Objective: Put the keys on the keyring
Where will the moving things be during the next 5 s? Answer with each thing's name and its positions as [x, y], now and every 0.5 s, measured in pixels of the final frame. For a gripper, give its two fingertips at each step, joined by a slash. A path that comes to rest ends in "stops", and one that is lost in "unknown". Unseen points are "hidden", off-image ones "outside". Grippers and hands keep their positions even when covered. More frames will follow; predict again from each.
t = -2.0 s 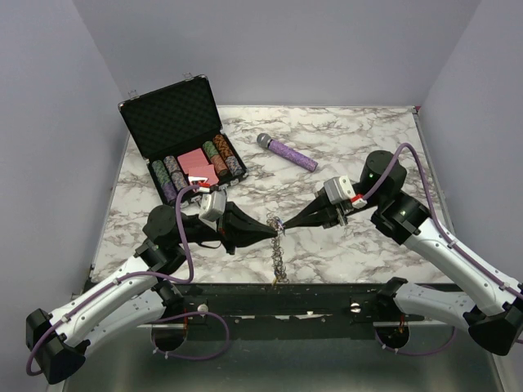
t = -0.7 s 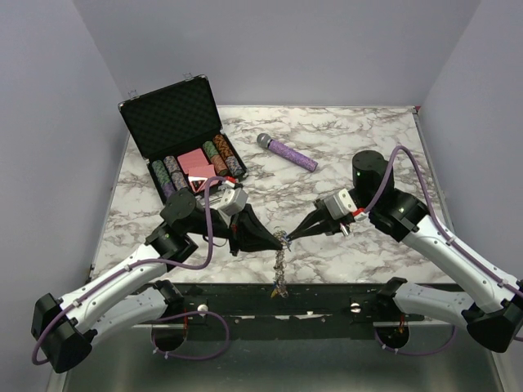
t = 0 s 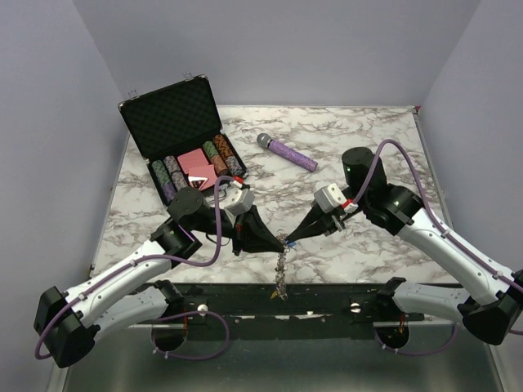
blue-headed key: [292, 246] [293, 247] [292, 247] [290, 245] [288, 243] [284, 241] [283, 242] [279, 254] [275, 272] [271, 286] [273, 283]
robot's right gripper: [286, 241]/[286, 241] [284, 243]/[284, 243] [281, 243]/[281, 243] [280, 244]/[279, 242] [279, 243]/[276, 238] [281, 245]/[277, 238] [281, 243]/[276, 233] [279, 241]/[274, 230] [282, 237]/[277, 226] [296, 246]/[290, 234] [291, 243]/[286, 232]

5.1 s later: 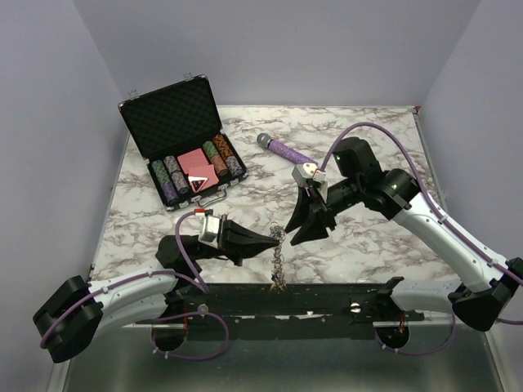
metal ring holder with keyrings: [278, 257] [277, 252] [277, 249] stops
blue-headed key: [274, 282] [275, 248] [275, 228] [276, 244] [277, 268] [275, 269] [273, 270] [272, 269] [276, 268] [275, 241] [273, 230]
yellow-headed key: [273, 287] [274, 283] [276, 280] stops
robot's left gripper: [278, 240]/[278, 240] [278, 235]/[278, 235] [278, 231]/[278, 231] [277, 230]/[277, 230] [277, 229]/[277, 229] [278, 230]/[278, 230] [275, 231]/[275, 231] [275, 229]/[275, 229] [275, 229]/[275, 229] [275, 230]/[275, 230] [268, 229]/[269, 234]
robot's right gripper: [290, 242]/[285, 232] [286, 241]/[282, 232] [282, 239]/[279, 232] [279, 236]/[278, 231] [278, 234]/[277, 229] [276, 230]/[275, 225] [276, 230]/[275, 225] [277, 230]/[275, 226] [276, 229]/[276, 228] stops

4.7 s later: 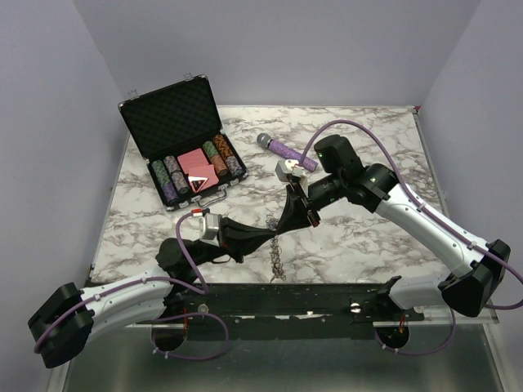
metal ring holder with keyrings: [275, 248] [276, 246] [280, 248] [283, 250] [284, 251] [284, 251] [284, 252] [284, 252] [286, 253] [289, 254] [292, 255]
blue-headed key: [274, 229] [273, 231] [276, 237] [279, 251] [282, 271] [284, 272] [284, 274] [284, 275] [286, 275] [289, 276] [292, 276]
yellow-headed key: [273, 278] [277, 276] [282, 278] [285, 279] [285, 280] [285, 282] [285, 282] [284, 283] [288, 283] [294, 282] [299, 282]
robot's left gripper: [274, 231]/[274, 231] [266, 230]/[267, 236] [256, 216]/[261, 234] [271, 225]/[272, 241] [278, 229]/[277, 240] [280, 231]/[279, 238] [279, 235]/[279, 235] [278, 239]/[278, 239] [279, 247]/[279, 247] [282, 249]/[282, 249] [285, 249]/[285, 249]
robot's right gripper: [276, 231]/[276, 231] [278, 230]/[278, 230] [284, 234]/[284, 234] stops

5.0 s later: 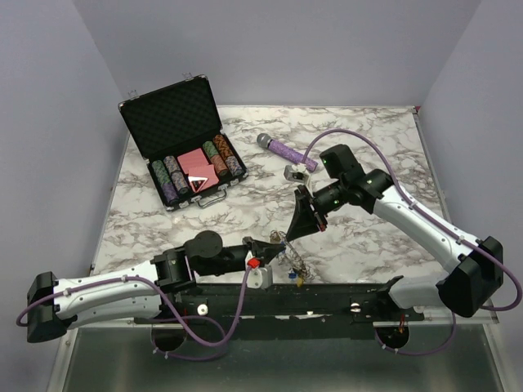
blue-headed key: [292, 276] [289, 259] [288, 247] [290, 250] [290, 251] [291, 251] [291, 251] [291, 251] [291, 251] [287, 249] [283, 246]
yellow-headed key: [299, 282] [292, 284] [286, 286] [288, 286] [294, 284] [292, 285] [290, 284] [290, 284] [291, 284] [292, 281] [293, 277]
robot's left gripper: [286, 248]/[286, 248] [278, 235]/[283, 250] [268, 220]/[277, 239] [284, 227]/[287, 245] [291, 234]/[292, 244] [292, 235]/[293, 241] [294, 238]/[294, 240] [294, 239]/[295, 241] [295, 238]/[295, 240] [295, 238]/[295, 238] [285, 239]/[285, 239]
robot's right gripper: [287, 237]/[287, 237] [289, 233]/[289, 233] [294, 237]/[294, 237] [295, 238]/[295, 238] [295, 236]/[295, 236] [295, 236]/[295, 236] [294, 235]/[294, 235] [294, 235]/[294, 235] [294, 235]/[294, 235] [294, 234]/[294, 234] [299, 235]/[292, 220]

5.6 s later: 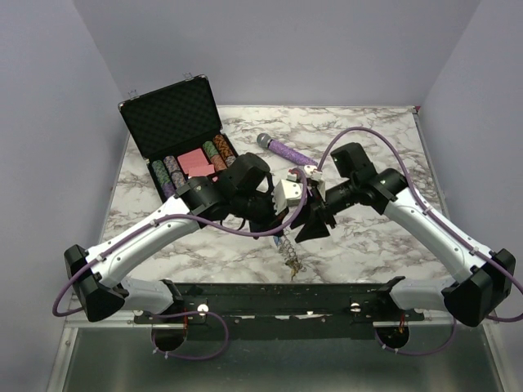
metal ring holder with keyrings: [288, 247] [288, 247] [289, 248] [288, 250] [292, 253] [296, 256] [298, 254] [299, 249] stops
blue-headed key: [277, 242] [278, 242] [279, 243] [279, 245] [285, 245] [291, 246] [293, 244] [294, 239] stops
yellow-headed key: [293, 273] [294, 274] [294, 275] [292, 278] [296, 281] [299, 286] [299, 286] [300, 281] [297, 276] [294, 273] [293, 275]
robot's left gripper: [284, 234]/[284, 234] [284, 234]/[284, 234] [286, 236]/[286, 236] [285, 232]/[287, 236] [270, 231]/[273, 246] [286, 233]/[287, 247] [289, 228]/[292, 239] [293, 228]/[295, 237] [296, 233]/[296, 233] stops
robot's right gripper: [295, 240]/[290, 228] [290, 239]/[286, 230] [287, 236]/[286, 233] [287, 235]/[287, 235] [293, 235]/[293, 235] [298, 238]/[298, 238] [301, 230]/[301, 230] [301, 228]/[301, 228] [300, 227]/[300, 227] stops

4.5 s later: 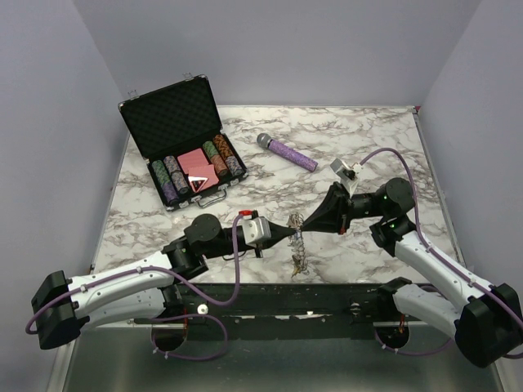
blue-headed key: [297, 237] [297, 240] [297, 241] [298, 241] [297, 254] [293, 270] [292, 268] [295, 266] [294, 265] [292, 264] [288, 265]
robot's left gripper: [296, 232]/[296, 232] [298, 235]/[298, 235] [281, 228]/[285, 241] [292, 226]/[293, 236] [301, 229]/[301, 235] [302, 228]/[303, 232] [302, 228]/[303, 232] [301, 228]/[302, 232] [301, 228]/[302, 231] [302, 229]/[302, 229] [294, 233]/[294, 233]

